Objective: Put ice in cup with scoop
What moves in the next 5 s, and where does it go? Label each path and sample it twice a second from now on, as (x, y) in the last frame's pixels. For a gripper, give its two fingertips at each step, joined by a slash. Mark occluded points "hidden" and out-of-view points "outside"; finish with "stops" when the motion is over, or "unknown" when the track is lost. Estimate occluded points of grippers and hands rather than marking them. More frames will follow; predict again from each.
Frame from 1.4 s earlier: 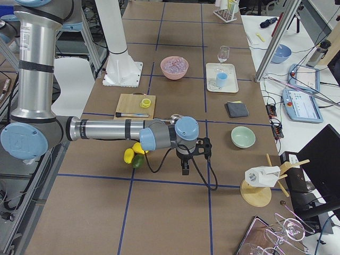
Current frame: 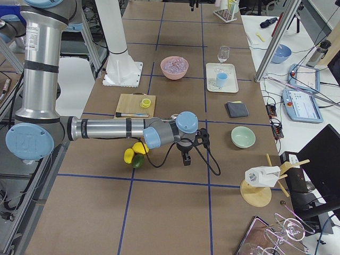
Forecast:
robot's left gripper: (196, 9)/(192, 12) (195, 24)/(188, 25) (194, 37)/(185, 37) (188, 49)/(178, 49) (182, 57)/(171, 56) (177, 62)/(166, 61) (179, 62)/(168, 62) (181, 61)/(170, 61) stops
robot's right gripper: (182, 146)/(185, 162) (180, 140)/(183, 156) (180, 138)/(184, 154) (181, 134)/(185, 150) (179, 124)/(185, 139) (177, 114)/(183, 128) (172, 106)/(179, 119) (166, 102)/(170, 116) (162, 107)/(163, 121) (161, 109)/(160, 122) (160, 112)/(160, 124)

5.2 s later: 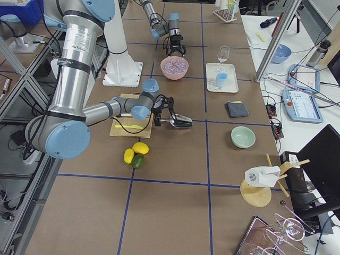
metal scoop: (177, 122) (177, 121) (177, 121) (177, 121) (179, 115) (180, 106) (179, 91) (178, 76) (177, 66) (175, 65) (174, 64)
robot's right gripper: (160, 113)/(160, 125) (160, 114)/(159, 126) (160, 116)/(159, 125) (160, 118)/(160, 122) (161, 115)/(161, 118) (163, 106)/(163, 109) (164, 92)/(165, 95) (166, 81)/(167, 84) (162, 71)/(164, 73) (160, 70)/(162, 72) (161, 69)/(163, 70)

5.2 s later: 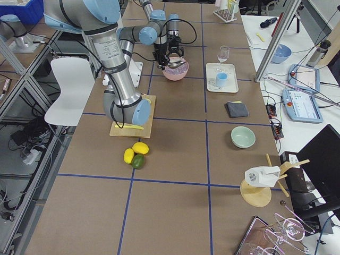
metal scoop: (174, 63) (172, 63) (171, 64) (170, 64) (170, 65) (169, 66) (168, 67) (168, 68) stops
robot's right gripper: (161, 68)/(163, 70) (161, 65)/(163, 66) (161, 65)/(164, 65) (161, 64)/(164, 64) (161, 64)/(164, 64) (160, 66)/(163, 66) (161, 69)/(164, 70) (161, 73)/(164, 73) (160, 74)/(162, 74) (160, 76)/(163, 76) (161, 80)/(164, 80)

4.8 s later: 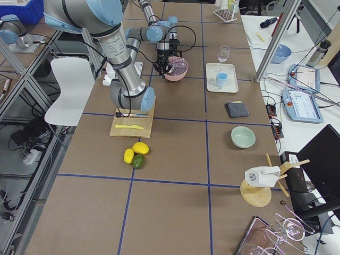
metal scoop: (169, 69) (170, 69) (171, 69) (172, 69) (173, 68) (174, 67) (179, 65) (188, 65) (200, 66) (206, 66) (211, 67)
robot's left gripper: (178, 64)/(167, 65) (178, 64)/(167, 65) (178, 64)/(167, 64) (178, 64)/(167, 64) (178, 64)/(167, 64) (178, 64)/(167, 64) (179, 64)/(168, 64) (179, 63)/(168, 64) (184, 60)/(173, 61) (187, 58)/(176, 59) (187, 58)/(176, 59)
robot's right gripper: (161, 78)/(163, 79) (161, 80)/(164, 81) (161, 81)/(164, 82) (160, 81)/(163, 82) (160, 81)/(162, 83) (161, 80)/(163, 81) (163, 76)/(164, 78) (170, 75)/(171, 77) (180, 72)/(181, 74) (188, 71)/(188, 73) (193, 69)/(193, 72)

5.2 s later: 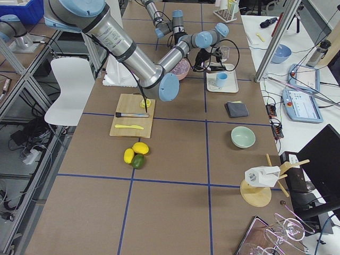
robot's right gripper: (194, 69)/(194, 71) (193, 67)/(193, 69) (192, 64)/(192, 66) (192, 62)/(192, 64) (193, 62)/(193, 64) (191, 62)/(191, 64) (187, 61)/(187, 63) (185, 60)/(186, 62) (189, 60)/(189, 62) (192, 59)/(192, 61) (193, 58)/(194, 60)

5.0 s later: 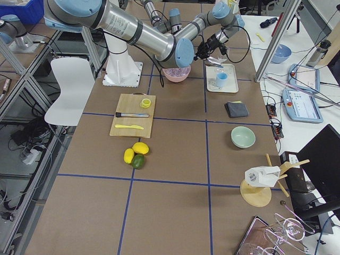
metal scoop: (212, 62) (212, 64) (213, 65) (213, 67) (213, 68) (214, 68) (214, 69) (212, 76) (216, 87) (210, 102) (205, 115)
robot's left gripper: (189, 56)/(178, 58) (189, 56)/(178, 58) (188, 56)/(178, 59) (188, 56)/(177, 59) (187, 57)/(176, 59) (187, 57)/(176, 59) (187, 57)/(176, 59) (186, 56)/(175, 58) (183, 54)/(173, 56) (182, 53)/(172, 54) (189, 45)/(179, 47)
robot's right gripper: (193, 58)/(194, 60) (195, 63)/(196, 65) (196, 66)/(197, 68) (196, 66)/(198, 68) (196, 67)/(197, 69) (197, 67)/(198, 69) (196, 68)/(197, 71) (191, 77)/(192, 80) (191, 91)/(192, 94) (188, 108)/(189, 111) (183, 117)/(183, 120)

